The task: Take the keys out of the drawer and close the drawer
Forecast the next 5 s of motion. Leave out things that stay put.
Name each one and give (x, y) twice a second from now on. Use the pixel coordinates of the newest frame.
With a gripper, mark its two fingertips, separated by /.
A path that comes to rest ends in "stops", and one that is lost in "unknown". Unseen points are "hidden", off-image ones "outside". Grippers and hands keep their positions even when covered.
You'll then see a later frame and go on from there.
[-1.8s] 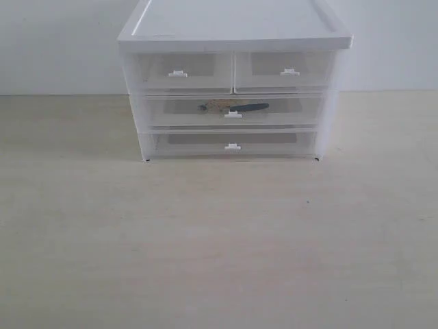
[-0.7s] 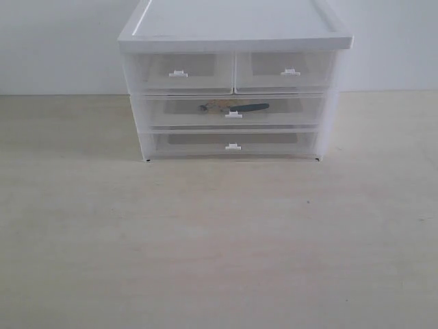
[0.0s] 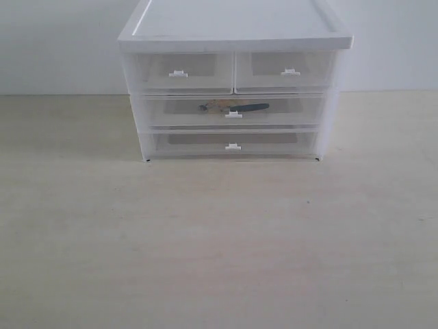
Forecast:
robot's right gripper: outside outside outside (301, 149)/(301, 150) (268, 173)/(268, 173) (236, 164)/(236, 164) (220, 182)/(220, 182) (236, 156)/(237, 156) (223, 141)/(223, 141) (148, 146)/(148, 146) (195, 172)/(196, 172)

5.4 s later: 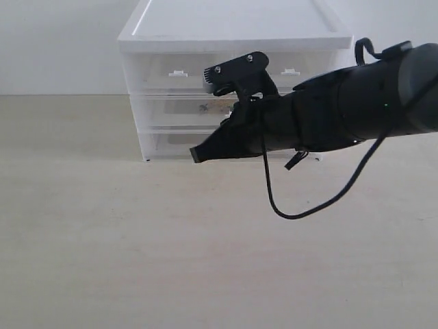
robot's left gripper: outside outside outside outside outside outside outside (33, 10)/(36, 11) (61, 50)/(63, 50) (145, 74)/(147, 75) (155, 76)/(157, 77)
robot's right gripper: (221, 141)/(224, 140) (226, 126)/(266, 120) (207, 117)/(247, 112) (209, 121)/(248, 116) (209, 121)/(248, 116) (211, 120)/(251, 115) stops

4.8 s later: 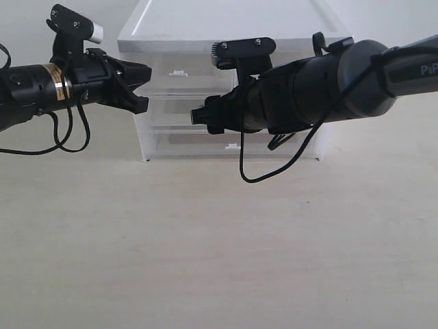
robot's left gripper: (150, 73)/(151, 74) (160, 73)/(162, 75) stops
robot's right gripper: (214, 119)/(253, 114) (212, 118)/(252, 114) (218, 117)/(246, 115) (213, 128)/(248, 125) (213, 121)/(248, 117) (212, 122)/(246, 119) (224, 119)/(242, 118) (224, 121)/(239, 118) (222, 129)/(238, 125) (214, 133)/(214, 133) (249, 132)/(249, 132)

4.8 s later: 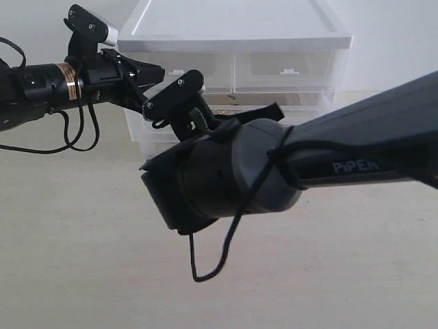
wide clear plastic drawer: (231, 118) (231, 118) (231, 118) (231, 118) (231, 118) (231, 118) (231, 118) (232, 118) (232, 119) (233, 127) (232, 130)
gold keychain with black strap: hidden hidden (228, 116) (228, 116) (228, 116) (228, 116) (228, 116) (229, 117) (229, 117) (231, 131) (230, 135)
robot's left gripper: (160, 71)/(162, 72) (157, 82)/(158, 83) (153, 80)/(154, 81) (156, 71)/(158, 72) stops
robot's right gripper: (235, 134)/(235, 133) (259, 105)/(260, 105) (269, 93)/(269, 93) (267, 90)/(267, 89) (266, 100)/(266, 100) (241, 110)/(241, 110) (226, 105)/(226, 104) (235, 84)/(236, 83) (232, 104)/(232, 103) (241, 126)/(241, 126) (235, 136)/(235, 136)

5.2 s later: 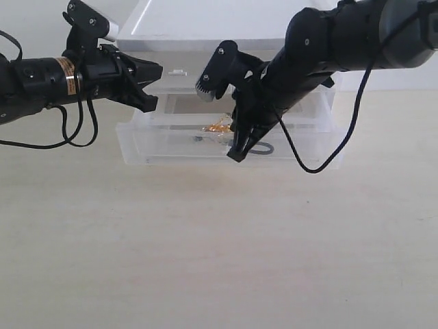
wide clear plastic drawer: (231, 130) (233, 138) (233, 138) (233, 138) (233, 139) (234, 150) (235, 157) (235, 160) stops
gold keychain with black strap: (229, 136) (231, 149) (231, 149) (231, 148) (230, 151) (230, 169) (230, 180) (231, 185) (231, 191) stops
robot's right gripper: (230, 140)/(230, 140) (245, 118)/(245, 117) (231, 154)/(238, 129) (221, 163)/(224, 138) (228, 156)/(229, 154) (225, 178)/(225, 176) (232, 191)/(232, 189) (230, 194)/(236, 158) (231, 117)/(232, 115) (226, 125)/(254, 118) (210, 163)/(253, 161)

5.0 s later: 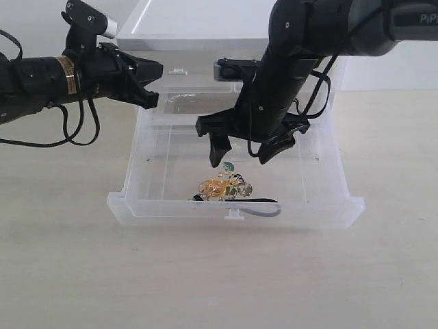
gold keychain with black strap: (231, 192) (232, 196) (231, 201) (230, 203) (229, 204) (229, 205) (230, 207) (233, 201) stops
robot's right gripper: (210, 163)/(253, 161) (198, 192)/(244, 190) (199, 199)/(245, 199) (224, 204)/(228, 203) (222, 181)/(224, 181) (197, 208)/(231, 202) (221, 222)/(231, 219) (232, 182)/(233, 181) (240, 153)/(242, 152) (227, 184)/(261, 177) (226, 184)/(260, 182)

